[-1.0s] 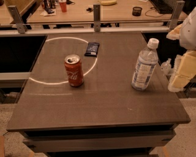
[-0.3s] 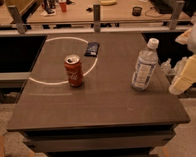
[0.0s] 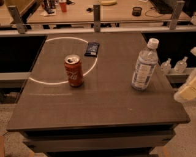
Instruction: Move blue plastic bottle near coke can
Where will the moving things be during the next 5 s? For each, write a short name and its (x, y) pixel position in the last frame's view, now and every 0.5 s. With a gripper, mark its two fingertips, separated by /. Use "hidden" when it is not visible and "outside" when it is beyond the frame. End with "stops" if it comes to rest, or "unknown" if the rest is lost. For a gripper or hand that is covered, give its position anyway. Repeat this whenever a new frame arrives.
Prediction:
robot gripper with yellow fingers: (177, 98)/(192, 51) (183, 109)/(195, 65) (188, 116)/(195, 71) (187, 107)/(194, 64) (186, 98)/(192, 58) (183, 92)/(187, 53) (176, 91)/(174, 52) (169, 90)/(162, 50) (161, 91)/(153, 52) (152, 89)/(147, 55) (140, 82)/(142, 61)

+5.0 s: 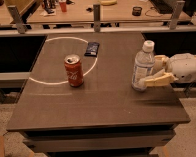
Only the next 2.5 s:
clear plastic bottle with blue label: (143, 67) (142, 68) (132, 63) (118, 59) (105, 59) (92, 60)
robot gripper with yellow fingers: (140, 82)/(142, 61) (139, 80)/(141, 64) (128, 75)/(130, 60) (114, 70)/(116, 56) (101, 70)/(104, 56) (89, 71)/(91, 57)

